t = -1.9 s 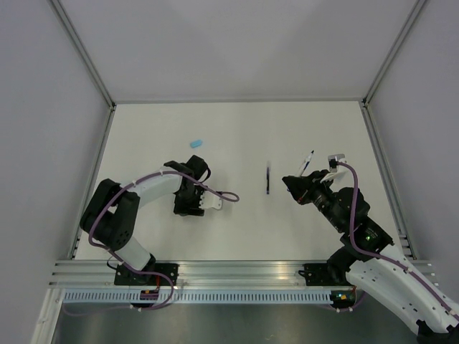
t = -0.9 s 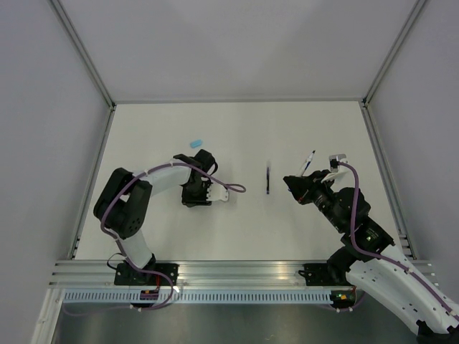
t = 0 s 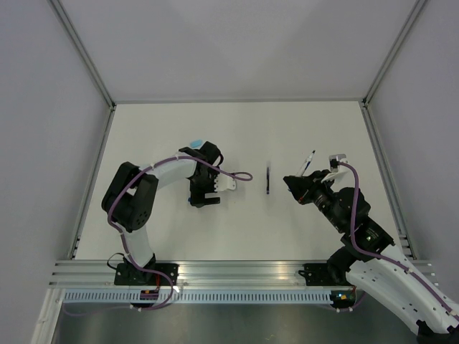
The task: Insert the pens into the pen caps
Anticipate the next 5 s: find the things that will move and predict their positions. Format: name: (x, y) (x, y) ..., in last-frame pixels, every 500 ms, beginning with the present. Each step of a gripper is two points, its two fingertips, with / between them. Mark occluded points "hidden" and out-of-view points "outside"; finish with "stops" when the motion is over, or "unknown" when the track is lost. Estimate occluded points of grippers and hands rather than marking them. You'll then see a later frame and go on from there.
white marker pen: (301, 171) (301, 171) (301, 171) (301, 171) (301, 171) (301, 171) (301, 171) (301, 171) (300, 171) (294, 171) (284, 171)
dark blue pen cap: (191, 199) hidden hidden hidden hidden hidden hidden hidden hidden (205, 195) (228, 172)
robot's left gripper: (200, 186)/(200, 206) (194, 190)/(194, 205) (191, 194)/(191, 202) (190, 196)/(190, 200) (191, 195)/(191, 200) (191, 194)/(192, 201) (192, 194)/(193, 200) (192, 194)/(193, 200) (194, 196)/(194, 198) (204, 197)/(204, 199) (230, 178)/(231, 180)
robot's right gripper: (286, 177)/(288, 177) (286, 177)/(287, 177) (285, 177)/(287, 177) (285, 177)/(287, 177) (285, 177)/(287, 177) (285, 177)/(287, 177) (285, 177)/(287, 177) (285, 177)/(287, 177) (286, 177)/(288, 177) (281, 178)/(283, 178) (274, 177)/(276, 176)

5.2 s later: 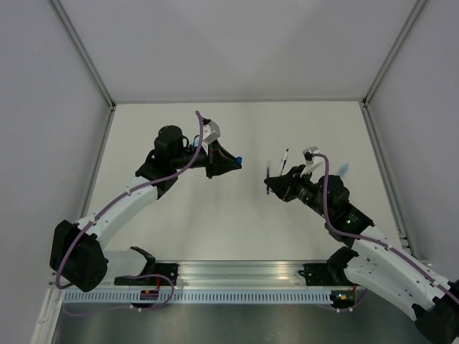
white marker pen: (280, 171) (260, 185) (245, 200) stops
dark blue pen cap: (239, 161) (236, 168) (232, 164) (236, 170) (240, 177) (240, 184) (241, 182) (245, 180) (246, 180) (245, 182) (244, 184)
robot's left gripper: (241, 163)/(241, 165) (239, 168)/(239, 170) (236, 165)/(236, 167) (240, 171)/(240, 173) (246, 179)/(246, 181) (243, 187)/(244, 189) (244, 194)/(244, 198) (242, 195)/(240, 212) (243, 189)/(241, 208) (244, 170)/(247, 185) (248, 170)/(250, 180)
robot's right gripper: (266, 180)/(268, 179) (245, 199)/(246, 197) (235, 213)/(236, 211) (234, 214)/(235, 212) (235, 213)/(236, 211) (238, 217)/(239, 215) (236, 214)/(237, 212) (237, 212)/(238, 210) (239, 211)/(239, 209) (237, 214)/(238, 212) (236, 215)/(237, 213)

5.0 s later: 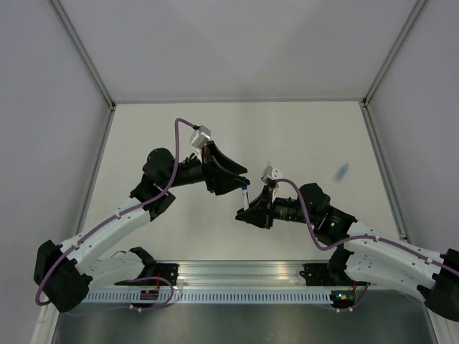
white marker pen: (246, 202) (247, 204) (247, 207) (248, 200) (249, 186) (252, 175) (249, 175) (247, 176) (247, 176) (253, 176) (259, 176)
dark blue pen cap: (244, 184) (244, 187) (245, 191) (244, 184) (245, 172) (246, 161) (244, 160) hidden hidden hidden hidden
robot's left gripper: (247, 170)/(250, 180) (252, 181)/(252, 182) (253, 187)/(253, 188) (252, 182)/(252, 183) (253, 167)/(253, 167) (255, 157)/(255, 157) (242, 180)/(250, 187) (216, 181)/(235, 188) (195, 173)/(217, 178) stops
robot's right gripper: (236, 215)/(237, 213) (236, 216)/(237, 214) (240, 218)/(240, 217) (242, 211)/(243, 209) (241, 193)/(243, 191) (250, 181)/(252, 179) (248, 176)/(250, 174) (246, 176)/(248, 175) (246, 183)/(249, 183) (255, 183)/(262, 183) (258, 180)/(268, 180)

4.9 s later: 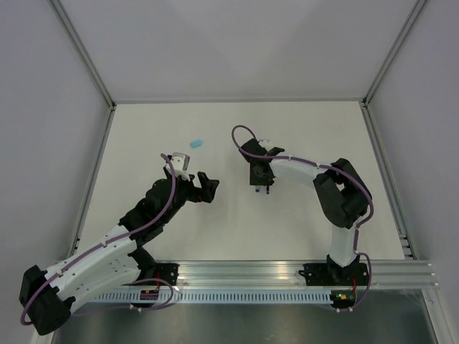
light blue highlighter: hidden (341, 173) (340, 173) (339, 174) (336, 172) (329, 174) (302, 178) (259, 186) (230, 192) (224, 195) (222, 205)
robot's left gripper: (195, 175)/(217, 180) (195, 175)/(217, 180) (195, 175)/(217, 180) (195, 175)/(217, 180) (197, 176)/(218, 181) (201, 176)/(222, 182) (209, 179)/(227, 185) (222, 181)/(235, 186) (224, 183)/(234, 187) (228, 187)/(228, 187) (228, 201)/(228, 202)
robot's right gripper: (257, 183)/(265, 183) (292, 141)/(303, 144) (338, 156)/(350, 163) (332, 172)/(343, 178) (334, 172)/(339, 174) (326, 174)/(331, 176) (296, 177)/(301, 178) (252, 185)/(256, 184) (230, 202)/(234, 200) (223, 203)/(227, 200) (216, 216)/(219, 212)

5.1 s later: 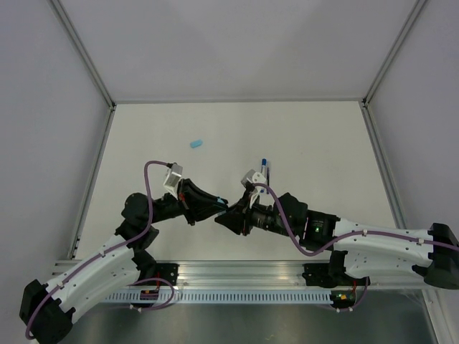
light blue highlighter: (222, 207) (221, 212) (220, 217) (254, 176) (271, 176) (270, 176) (271, 176) (274, 176) stops
robot's left gripper: (228, 203)/(228, 204) (227, 212)/(227, 213) (226, 204)/(225, 218) (218, 167)/(230, 172) (199, 152)/(210, 133) (191, 142)/(194, 124) (194, 150)/(195, 134) (197, 153)/(196, 139) (200, 152)/(198, 142) (195, 151)/(194, 140) (196, 147)/(195, 143)
robot's right gripper: (216, 218)/(218, 214) (214, 227)/(215, 224) (215, 229)/(216, 227) (249, 183)/(251, 182) (263, 183)/(265, 182) (262, 185)/(265, 184) (263, 185)/(266, 184) (266, 185)/(268, 184) stops

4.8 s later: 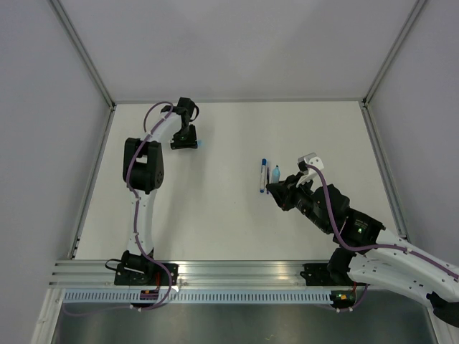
light blue highlighter: (275, 176) (275, 176) (276, 175) (278, 174) (277, 174) (270, 176) (248, 191) (233, 201) (234, 199) (236, 196) (240, 194)
light blue highlighter cap: (196, 144) (188, 165) (181, 183) (180, 185) (180, 186) (178, 189) (199, 175) (219, 168) (229, 176) (232, 180) (236, 182)
robot's left gripper: (195, 149)/(194, 141) (193, 154)/(193, 150) (178, 189)/(179, 182) (178, 190)/(179, 183) (178, 189)/(179, 185) (176, 190)/(178, 186) (207, 162)/(211, 159) (217, 163)/(221, 161) (227, 175)/(231, 173) (228, 179)/(232, 178) (235, 182)/(239, 181)
robot's right gripper: (268, 185)/(270, 184) (268, 185)/(270, 183) (269, 183)/(271, 182) (270, 182)/(273, 181) (271, 182)/(274, 181) (263, 184)/(266, 183) (234, 206)/(235, 204) (230, 212)/(232, 210) (232, 208)/(234, 206) (234, 205)/(235, 204) (236, 203)/(238, 201)

